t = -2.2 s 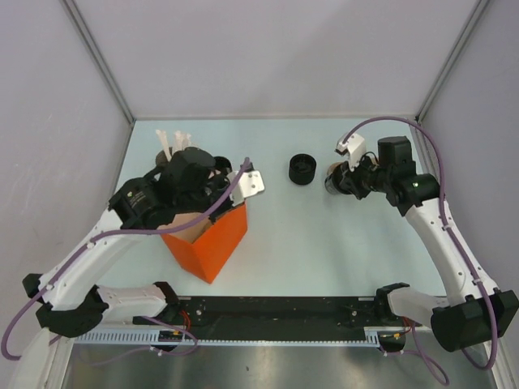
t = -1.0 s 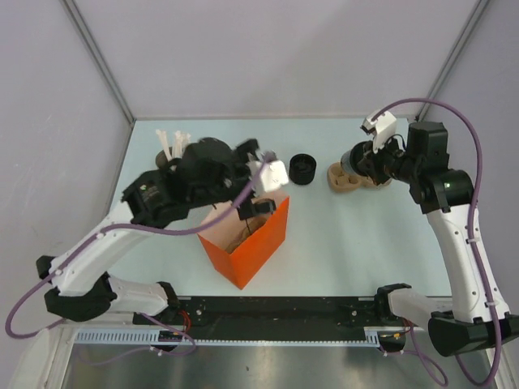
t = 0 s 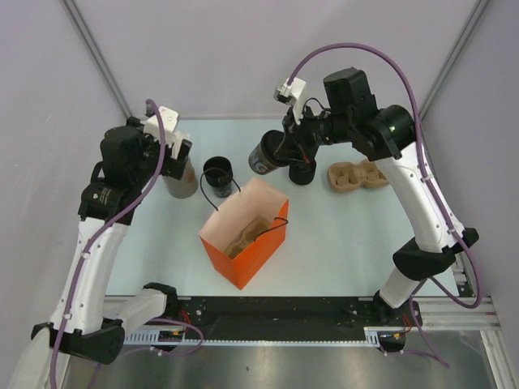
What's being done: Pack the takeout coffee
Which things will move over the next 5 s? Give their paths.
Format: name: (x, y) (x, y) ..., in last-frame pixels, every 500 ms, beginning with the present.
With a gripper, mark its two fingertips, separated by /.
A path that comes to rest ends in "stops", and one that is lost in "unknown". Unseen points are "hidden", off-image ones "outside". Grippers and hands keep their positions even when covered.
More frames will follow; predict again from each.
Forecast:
black lidded coffee cup: (268, 152) (255, 196) (251, 210) (254, 214) (259, 216) (260, 215) (260, 215) (259, 219) (258, 223) stops
robot's left gripper: (152, 140)/(185, 154) (156, 139)/(188, 151) (159, 142)/(191, 156) (173, 140)/(202, 158) (190, 148)/(214, 169) (202, 160)/(212, 170) (205, 161)/(205, 161) (206, 163)/(206, 163) (201, 160)/(201, 160) (195, 160)/(195, 160) (195, 159)/(195, 159)
robot's right gripper: (276, 154)/(276, 154) (257, 199)/(257, 199) (251, 200)/(251, 200) (252, 212)/(252, 212) (256, 212)/(256, 212) (257, 211)/(257, 211) (259, 213)/(259, 213) (258, 217)/(258, 217) (259, 223)/(259, 223) (262, 226)/(262, 226) (264, 229)/(264, 229)

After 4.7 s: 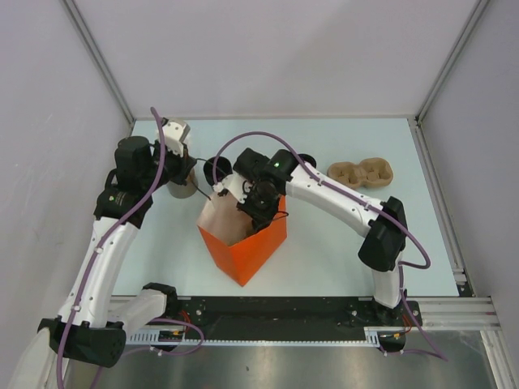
orange paper bag: (243, 229) (244, 229) (243, 228) (244, 228) (247, 230) (247, 230) (247, 230) (247, 230) (250, 225) (252, 224) (255, 225)
robot's left gripper: (195, 160)/(195, 160) (196, 158)/(196, 158) (201, 155)/(201, 155) (208, 156)/(208, 156) (215, 161)/(215, 161) (217, 161)/(217, 161) (218, 161)/(218, 161) stops
robot's right gripper: (263, 228)/(263, 228) (264, 230)/(264, 230) (266, 232)/(266, 232) (266, 232)/(266, 232) (269, 235)/(269, 235) (270, 239)/(270, 239) (270, 240)/(270, 240) (268, 249)/(272, 239) (266, 245)/(275, 222) (263, 238)/(271, 213) (264, 235)/(273, 210)

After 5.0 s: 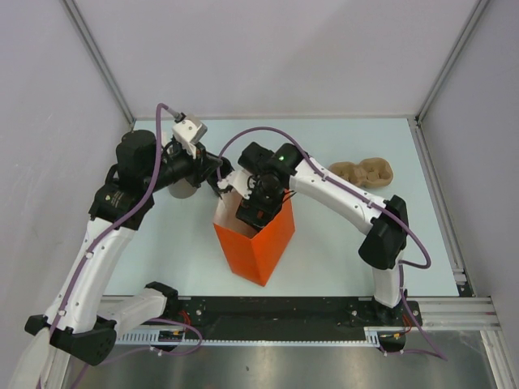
orange paper bag: (255, 225) (251, 228) (253, 227) (257, 226) (257, 225) (263, 232) stops
black lidded coffee cup: (263, 227) (263, 227) (265, 227) (269, 226) (270, 225) (276, 230) stops
robot's left gripper: (219, 158)/(222, 161) (220, 155)/(222, 158) (222, 154)/(223, 155) (225, 153)/(225, 153) (225, 150)/(225, 150) (218, 139)/(232, 150) (216, 144)/(236, 168) (221, 152)/(238, 178) (213, 154)/(232, 181) (204, 173)/(221, 203) (213, 180)/(227, 208)
robot's right gripper: (264, 235)/(273, 210) (265, 234)/(273, 209) (266, 232)/(275, 207) (268, 233)/(277, 207) (266, 229)/(275, 203) (270, 228)/(279, 202) (264, 206)/(277, 179) (262, 182)/(279, 155) (289, 154)/(312, 131) (306, 157)/(329, 142) (291, 181)/(303, 164)

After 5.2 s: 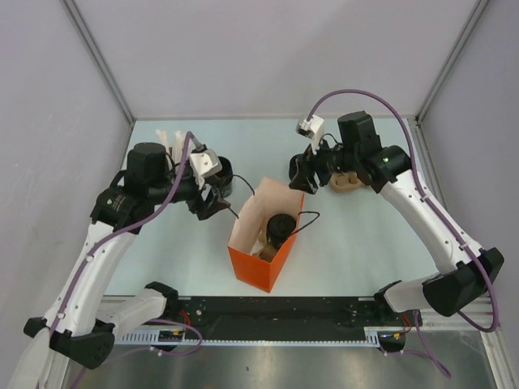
orange paper bag: (265, 234) (262, 232) (262, 206) (269, 202) (279, 207) (289, 214) stops
black lidded coffee cup: (279, 230) (278, 229) (282, 204) (289, 204) (297, 214) (305, 224) stops
brown pulp cup carrier: (269, 241) (267, 241) (266, 218) hidden hidden hidden hidden hidden hidden hidden hidden
robot's left gripper: (220, 181)/(231, 204) (230, 184)/(231, 184) (233, 161)/(233, 161) (249, 144)/(249, 144) (248, 130)/(261, 152) (233, 123)/(252, 153) (183, 137)/(209, 157) (162, 151)/(189, 163) (167, 156)/(193, 169) (160, 151)/(187, 160) (154, 144)/(178, 148)
robot's right gripper: (290, 185)/(299, 170) (290, 186)/(290, 186) (296, 176)/(296, 176) (308, 175)/(308, 175) (312, 198)/(318, 190) (323, 195)/(340, 171) (357, 158)/(382, 151) (360, 161)/(387, 157) stops

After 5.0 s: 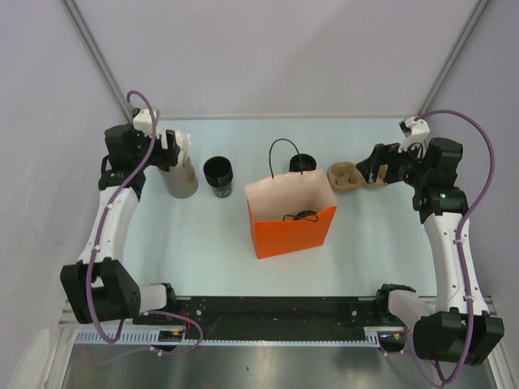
white wrapped straw: (169, 157) (169, 157) (169, 157) (169, 157) (168, 156) (166, 154) (167, 146) (167, 138) (182, 135) (216, 140) (242, 155)
robot's left gripper: (154, 144)/(178, 148) (154, 138)/(172, 140) (157, 137)/(169, 138) (160, 138)/(165, 138) (162, 138)/(162, 138) (160, 135)/(160, 135) (152, 124)/(152, 124) (151, 114)/(151, 114) (164, 112)/(164, 112) (206, 122)/(206, 122) (230, 133)/(230, 133)

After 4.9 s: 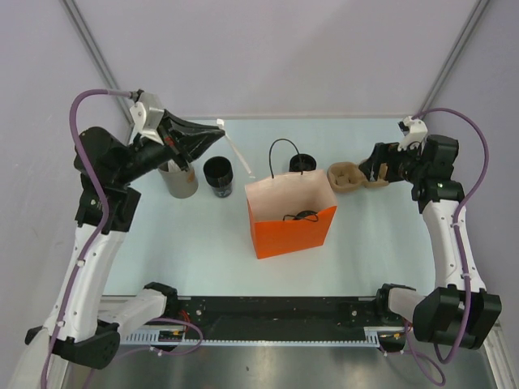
white wrapped straw: (236, 149) (261, 174) (276, 191) (279, 210) (278, 227) stops
robot's left gripper: (224, 130)/(224, 130) (258, 159)/(258, 159) (275, 177)/(275, 177) (276, 194)/(276, 194) (263, 183)/(265, 195) (229, 157)/(243, 188) (195, 148)/(215, 169) (153, 140)/(175, 149) (133, 150)/(158, 147) (108, 147)/(143, 148) (102, 157)/(135, 151)
robot's right gripper: (361, 166)/(386, 162) (362, 167)/(387, 163) (359, 172)/(382, 167) (359, 174)/(380, 170) (358, 175)/(378, 170) (352, 177)/(371, 171) (345, 178)/(365, 170) (350, 172)/(373, 164) (364, 160)/(392, 156) (373, 154)/(403, 152) (373, 154)/(404, 152)

